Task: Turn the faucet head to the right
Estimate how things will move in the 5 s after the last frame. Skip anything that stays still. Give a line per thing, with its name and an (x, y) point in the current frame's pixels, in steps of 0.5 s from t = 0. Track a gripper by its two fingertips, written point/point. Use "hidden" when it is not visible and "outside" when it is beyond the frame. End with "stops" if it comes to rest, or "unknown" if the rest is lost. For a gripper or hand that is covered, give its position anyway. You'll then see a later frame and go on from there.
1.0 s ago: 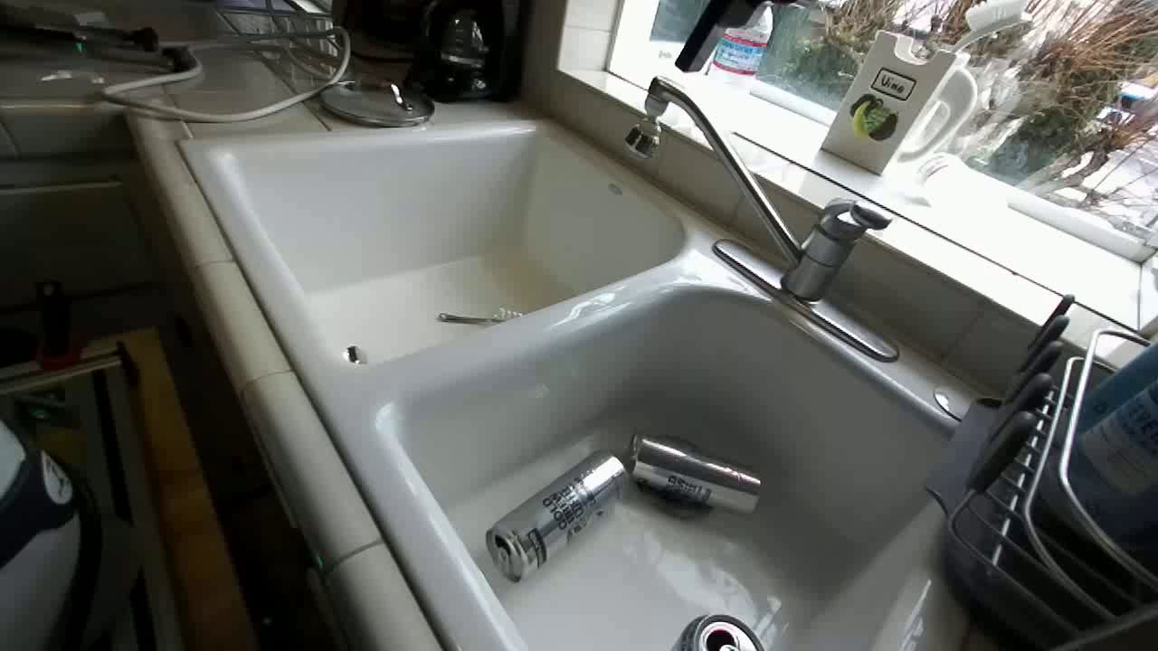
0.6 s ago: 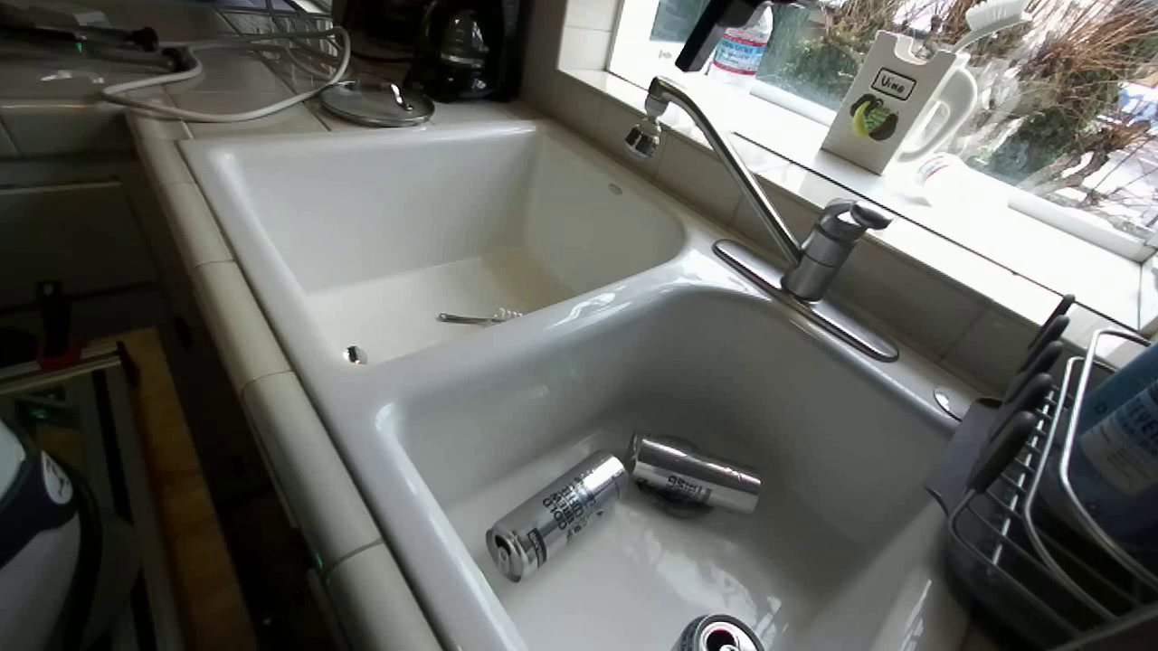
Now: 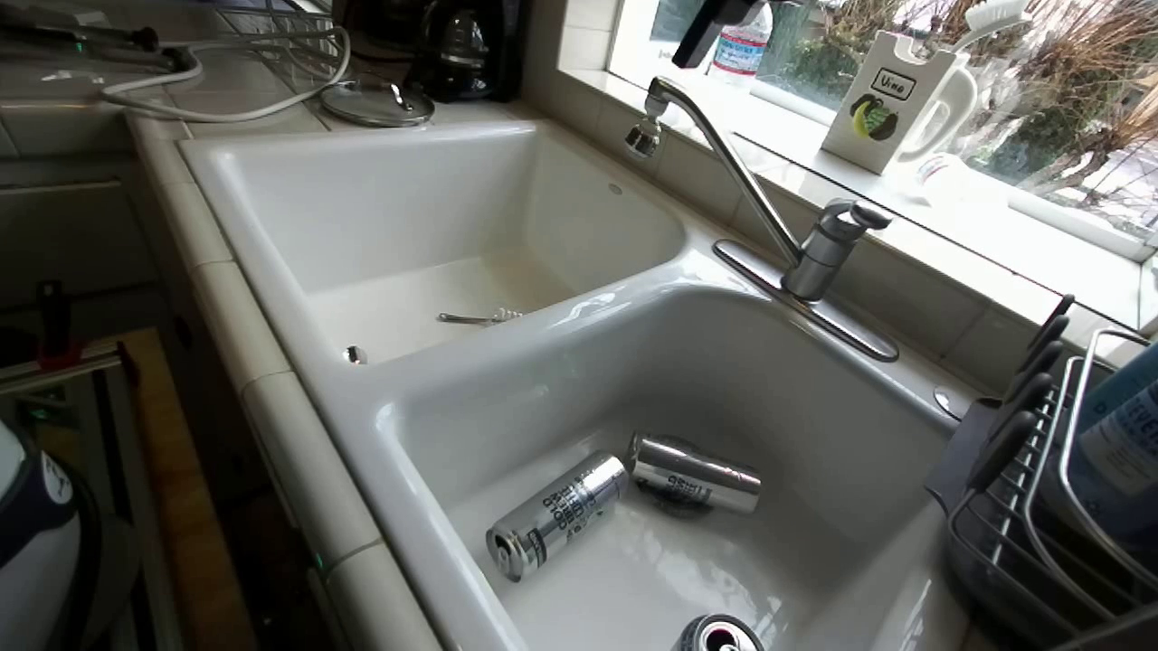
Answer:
chrome faucet spout: (709, 145) (709, 145) (709, 145) (709, 145) (709, 145) (709, 145) (709, 145) (709, 145) (709, 148) (713, 157) (729, 179)
gripper: (679, 50)/outside outside (671, 10)/outside (687, 69)/(683, 38) (666, 71)/(669, 46) (653, 63)/(667, 51) (659, 74)/(672, 63) (656, 99)/(669, 88) (659, 108)/(664, 103) (660, 118)/(659, 111) (694, 157)/(679, 147)

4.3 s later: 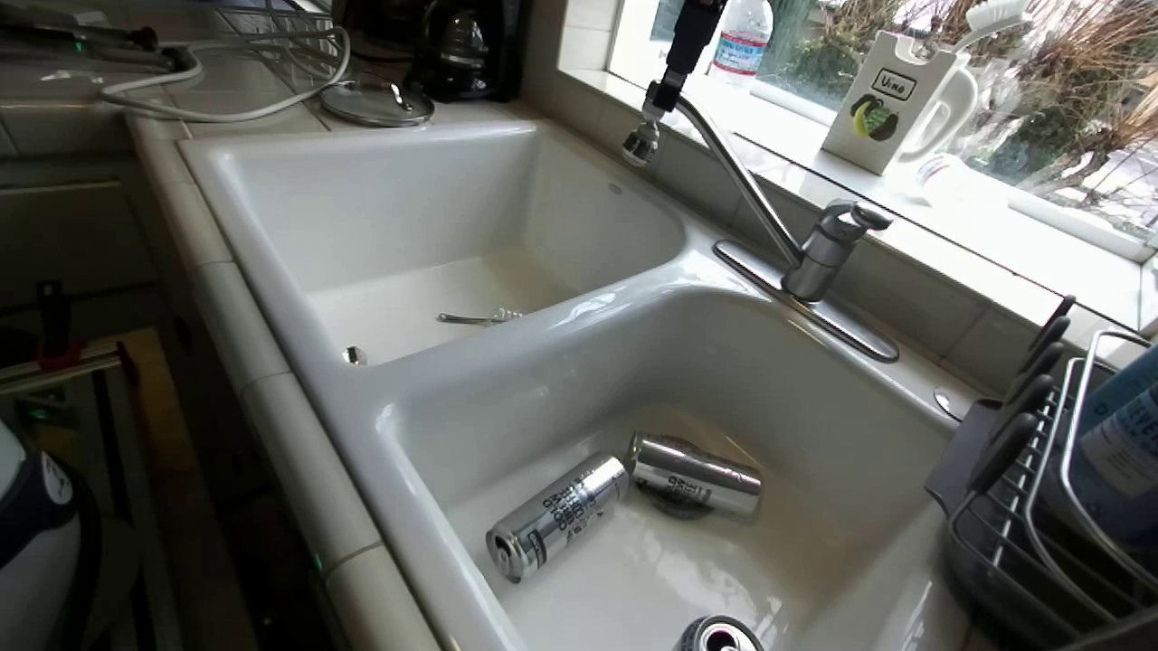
chrome faucet spout: (707, 150) (723, 172) (740, 193) (755, 213) (755, 215) (756, 216) (781, 235) (820, 263) (876, 297) (924, 326) (941, 337)
gripper: (659, 111)/(661, 106) (677, 142)/(667, 133) (736, 186)/(711, 174) (753, 197)/(725, 185) (757, 199)/(728, 187) (751, 198)/(722, 186) (776, 224)/(744, 203) (839, 259)/(798, 237) (918, 300)/(867, 278) (998, 343)/(939, 319) outside/(1021, 300)

